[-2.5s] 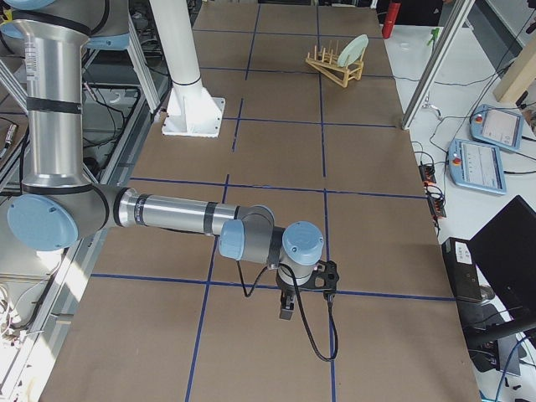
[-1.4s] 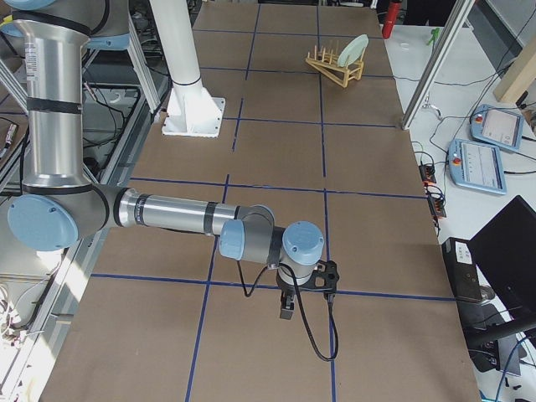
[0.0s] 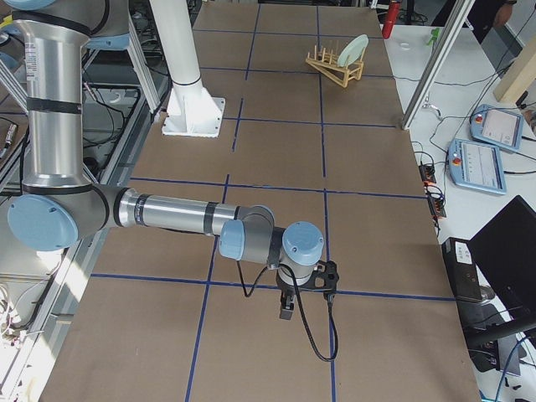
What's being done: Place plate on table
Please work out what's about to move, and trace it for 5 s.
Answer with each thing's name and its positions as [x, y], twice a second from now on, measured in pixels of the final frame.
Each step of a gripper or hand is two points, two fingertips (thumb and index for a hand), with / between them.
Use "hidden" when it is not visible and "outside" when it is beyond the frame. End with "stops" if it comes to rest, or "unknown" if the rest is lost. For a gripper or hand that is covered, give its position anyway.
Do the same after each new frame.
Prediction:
robot's left gripper: outside [340, 12]/[347, 9] [341, 31]/[351, 25] [345, 40]/[356, 32] [349, 44]/[361, 37] [352, 46]/[362, 40] [354, 46]/[361, 43] [356, 46]/[360, 44] [358, 44]/[358, 44] [357, 41]/[358, 41] [355, 39]/[355, 39]

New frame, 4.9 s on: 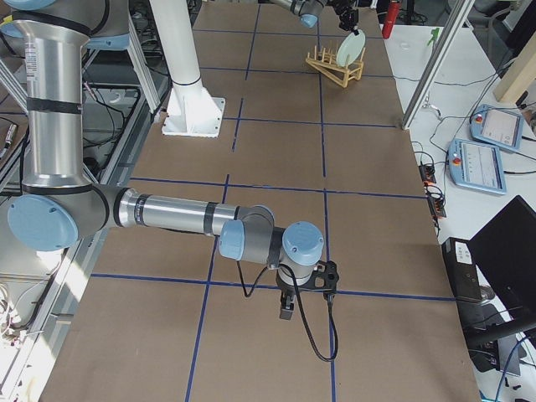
pale green plate: [351, 49] [350, 47] [352, 40] [356, 31] [353, 23] [350, 16] [345, 12] [333, 32] [320, 52] [311, 63] [303, 74]
robot's left gripper: [355, 40]/[356, 39] [355, 38]/[355, 37] [358, 32]/[358, 32] [361, 21]/[362, 20] [363, 4]/[364, 4] outside outside [339, 20]/[339, 19] [326, 47]/[326, 47] [303, 77]/[303, 77] [292, 86]/[292, 86]

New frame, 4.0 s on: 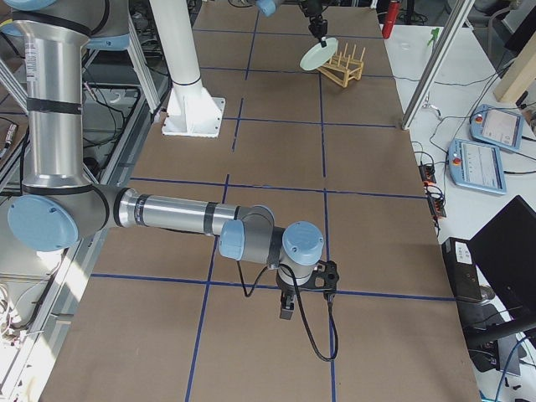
pale green plate: [319, 54] [310, 64] [302, 75] [299, 84] [298, 92] stops
green-handled reacher tool: [431, 69] [431, 69] [431, 69] [431, 69] [431, 69] [431, 69] [431, 69] [439, 55] [448, 39] [456, 23] [453, 24]
robot's left gripper: [324, 50]/[324, 50] [301, 79]/[301, 79] [292, 86]/[292, 86] [293, 83]/[290, 90] [294, 76]/[287, 90] [302, 60]/[297, 71] [327, 22]/[324, 31] outside/[326, 5] outside outside outside/[306, 1]

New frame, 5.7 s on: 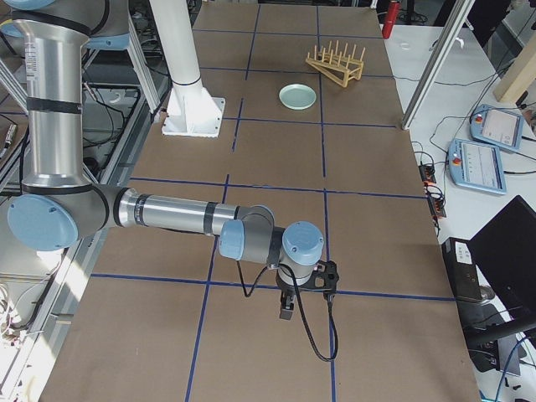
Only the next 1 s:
green-handled reacher tool: [449, 25] [438, 34] [436, 39]
hand on the right: [508, 8]/[512, 12] [496, 23]/[499, 28] [500, 23]/[502, 29]

